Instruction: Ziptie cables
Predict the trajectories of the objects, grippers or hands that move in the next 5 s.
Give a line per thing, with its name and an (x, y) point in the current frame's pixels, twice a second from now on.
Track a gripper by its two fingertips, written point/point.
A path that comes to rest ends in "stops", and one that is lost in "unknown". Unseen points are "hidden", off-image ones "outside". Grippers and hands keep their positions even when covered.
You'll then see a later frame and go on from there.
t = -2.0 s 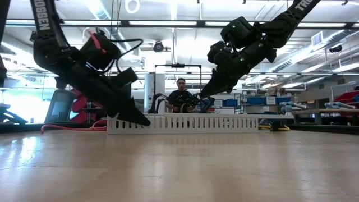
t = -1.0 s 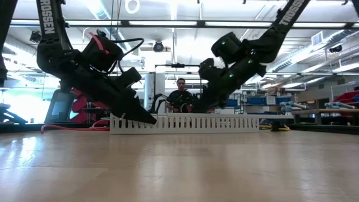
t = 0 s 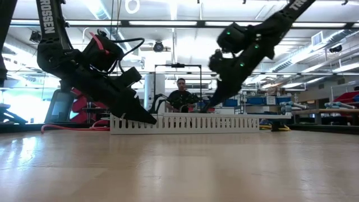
long white duct cover: (227, 115) (217, 115) (218, 115) (221, 115) (225, 115) (227, 115) (227, 115) (224, 115) (221, 115) (219, 115) (217, 115)
robot's left gripper: (153, 123)/(155, 124) (152, 122)/(155, 124) (153, 122)/(155, 124) (145, 109)/(149, 111) (134, 114)/(136, 118) (133, 114)/(137, 116) (138, 114)/(143, 118) (136, 123)/(135, 128) stops
robot's right gripper: (207, 104)/(207, 104) (185, 122)/(185, 122) (175, 116)/(175, 116) (176, 116)/(176, 116) (176, 116)/(176, 116) (176, 116)/(176, 116) (176, 116)/(176, 116) (175, 116)/(175, 116) (175, 116)/(175, 116) (177, 98)/(177, 98) (211, 111)/(211, 111)

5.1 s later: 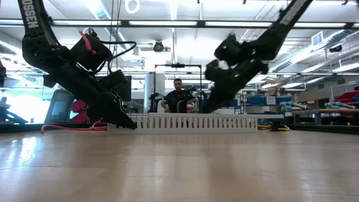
long white duct cover: (216, 115) (210, 115) (211, 115) (207, 115) (205, 115) (205, 115) (205, 115) (205, 115) (205, 115) (201, 115) (189, 115)
robot's left gripper: (135, 125)/(135, 128) (136, 125)/(136, 128) (136, 124)/(136, 127) (136, 125)/(136, 127) (136, 123)/(137, 126) (141, 114)/(144, 115) (122, 126)/(123, 125) stops
robot's right gripper: (203, 113)/(203, 113) (161, 116)/(161, 116) (193, 94)/(193, 94) (187, 120)/(187, 120) (156, 117)/(156, 117) (157, 117)/(157, 117) (159, 117)/(159, 117) (159, 117)/(159, 117) (191, 95)/(191, 95) (189, 117)/(189, 117) (157, 115)/(157, 115)

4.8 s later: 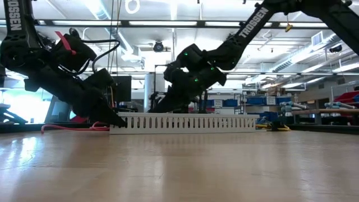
long white duct cover: (188, 115) (189, 115) (189, 115) (189, 115) (189, 115) (188, 115) (180, 115) stops
robot's left gripper: (124, 126)/(125, 127) (126, 124)/(127, 125) (117, 130)/(118, 129) (116, 126)/(116, 126) (117, 126)/(117, 126) (117, 126)/(117, 127) (116, 126)/(116, 127) (117, 126)/(117, 126) (116, 128)/(116, 128) stops
robot's right gripper: (159, 122)/(159, 122) (158, 116)/(158, 116) (159, 116)/(159, 116) (159, 116)/(159, 116) (159, 116)/(159, 116) (189, 99)/(189, 99) (174, 118)/(174, 118) (169, 115)/(169, 115) (178, 122)/(178, 122) (183, 125)/(183, 125) (187, 128)/(187, 128)

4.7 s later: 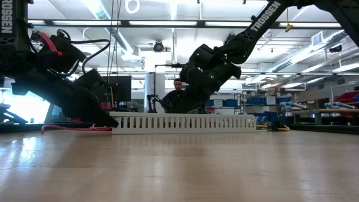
robot's left gripper: (115, 128)/(115, 129) (115, 129)/(115, 129) (115, 128)/(115, 129) (114, 128)/(113, 129) (118, 112)/(117, 110) (115, 91)/(116, 87) (112, 78)/(115, 74) (107, 76)/(110, 71) (97, 71)/(100, 65) stops
robot's right gripper: (184, 126)/(184, 126) (186, 126)/(186, 126) (187, 109)/(187, 109) (187, 108)/(187, 108) (190, 99)/(190, 99) (212, 102)/(212, 102) (244, 96)/(244, 96) (256, 93)/(256, 93) (263, 94)/(263, 94) (268, 86)/(268, 86) (272, 71)/(272, 71)

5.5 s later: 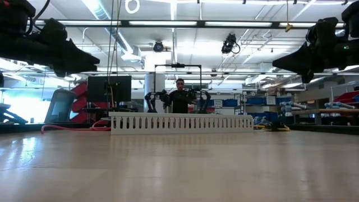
robot's right gripper: (274, 64)/(274, 64) (274, 66)/(274, 66) (273, 72)/(273, 72) stops

